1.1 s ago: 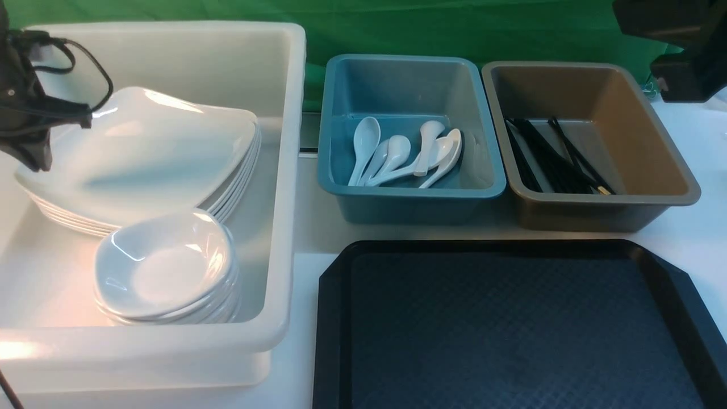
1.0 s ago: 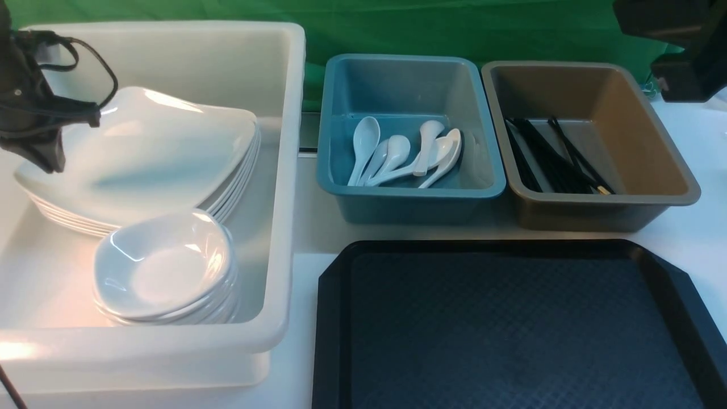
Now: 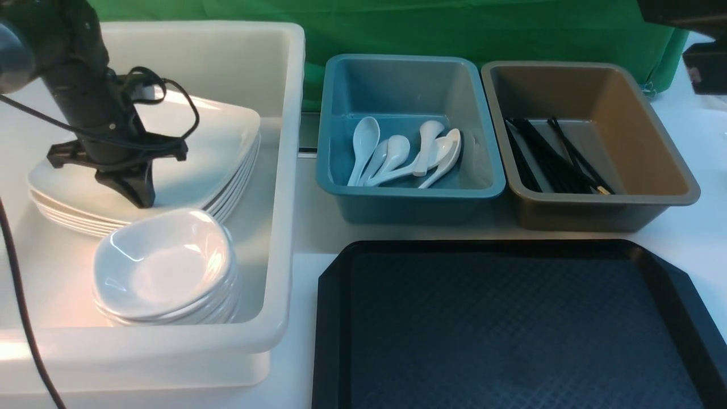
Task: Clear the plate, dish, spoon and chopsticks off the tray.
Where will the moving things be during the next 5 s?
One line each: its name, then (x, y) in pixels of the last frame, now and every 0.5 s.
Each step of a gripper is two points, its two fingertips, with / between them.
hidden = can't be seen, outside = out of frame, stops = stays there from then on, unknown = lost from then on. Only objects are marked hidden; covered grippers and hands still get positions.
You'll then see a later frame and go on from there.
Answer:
robot's left gripper: (145, 199)/(146, 199) (110, 91)/(111, 91) outside (0, 228)/(3, 229) (10, 307)/(13, 308) outside/(2, 305) outside (1, 361)/(4, 361) stops

